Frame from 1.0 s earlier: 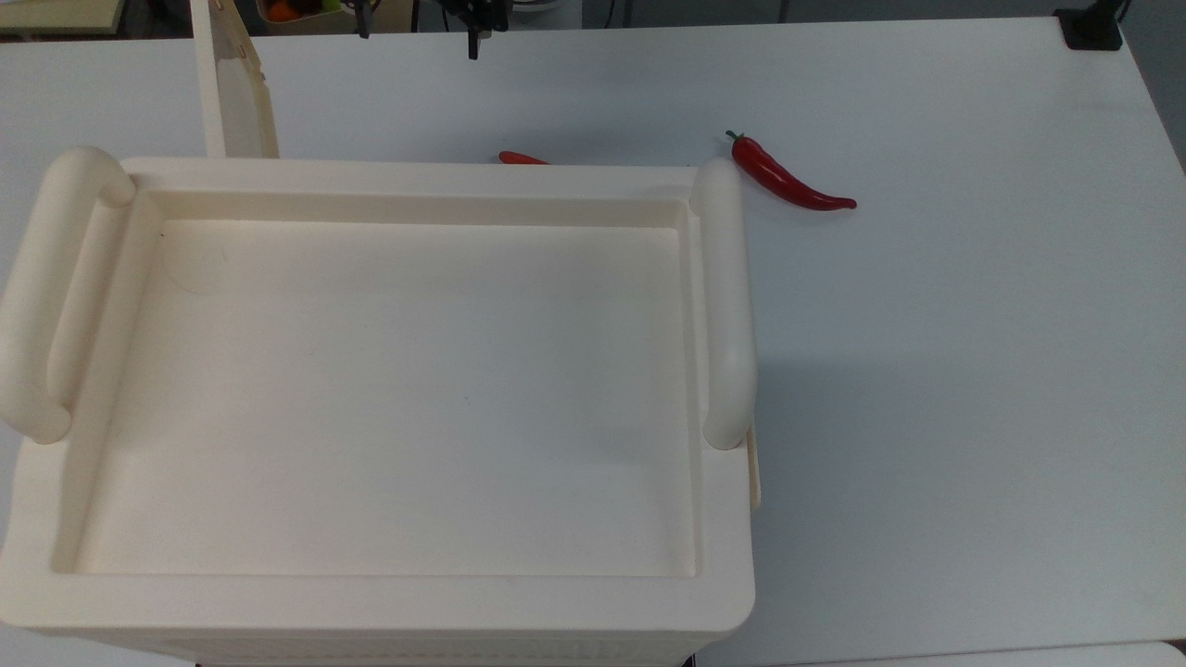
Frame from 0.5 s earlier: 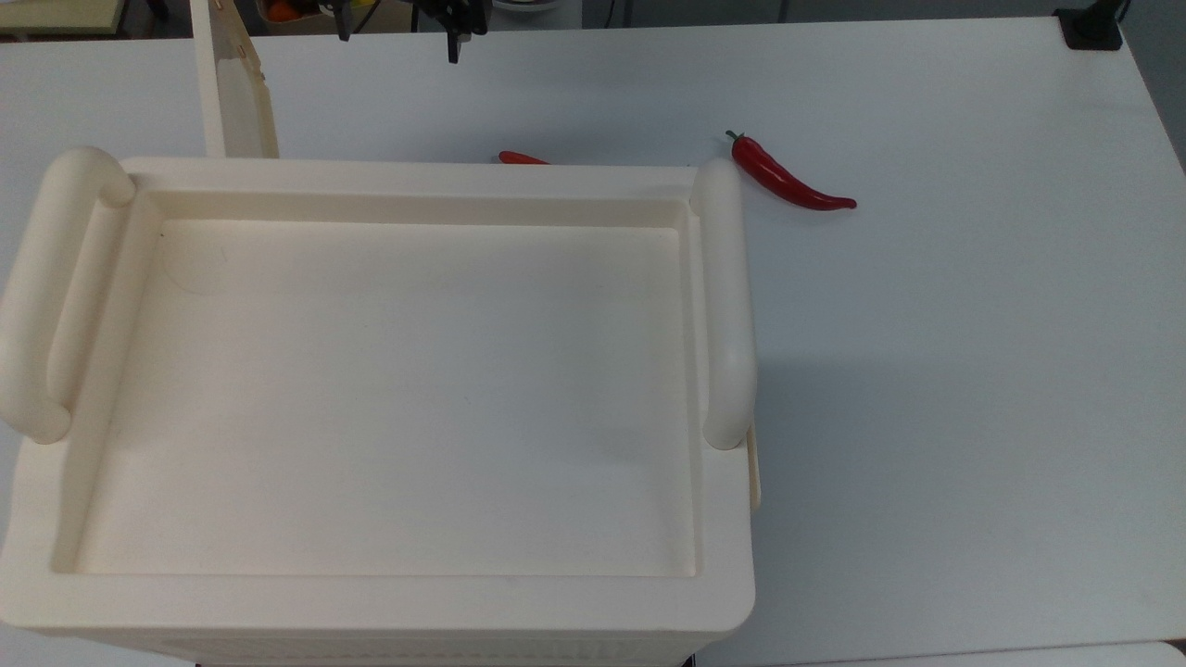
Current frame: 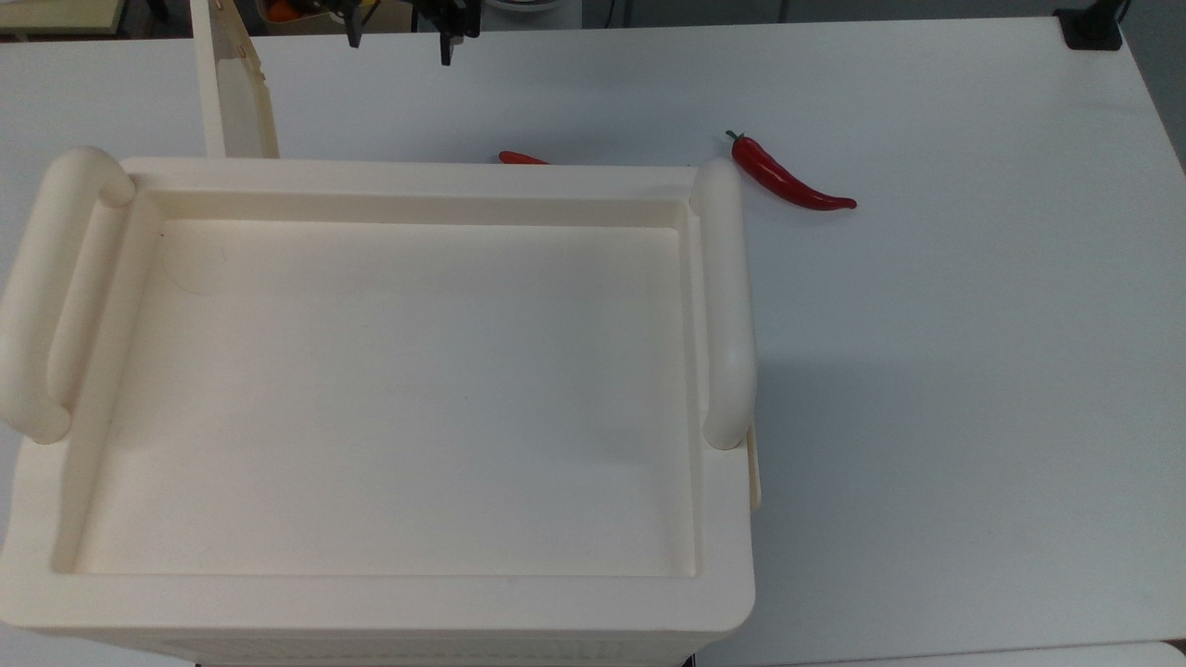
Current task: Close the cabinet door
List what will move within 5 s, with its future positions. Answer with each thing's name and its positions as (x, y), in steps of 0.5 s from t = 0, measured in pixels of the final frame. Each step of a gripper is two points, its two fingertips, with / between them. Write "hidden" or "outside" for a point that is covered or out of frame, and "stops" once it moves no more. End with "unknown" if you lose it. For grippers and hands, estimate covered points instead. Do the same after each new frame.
cream cabinet door: (241, 137) (241, 137) (241, 137) (241, 137) (241, 137) (241, 137) (274, 136) (385, 173) hidden hidden hidden
gripper: (361, 45)/(444, 63) (401, 60)/(407, 62) (390, 41)/(396, 42) outside outside (117, 4)/(123, 7) (219, 48)/(224, 49) (357, 109)/(363, 111) (372, 209)/(379, 210) (370, 220)/(377, 222) (422, 175)/(429, 177)

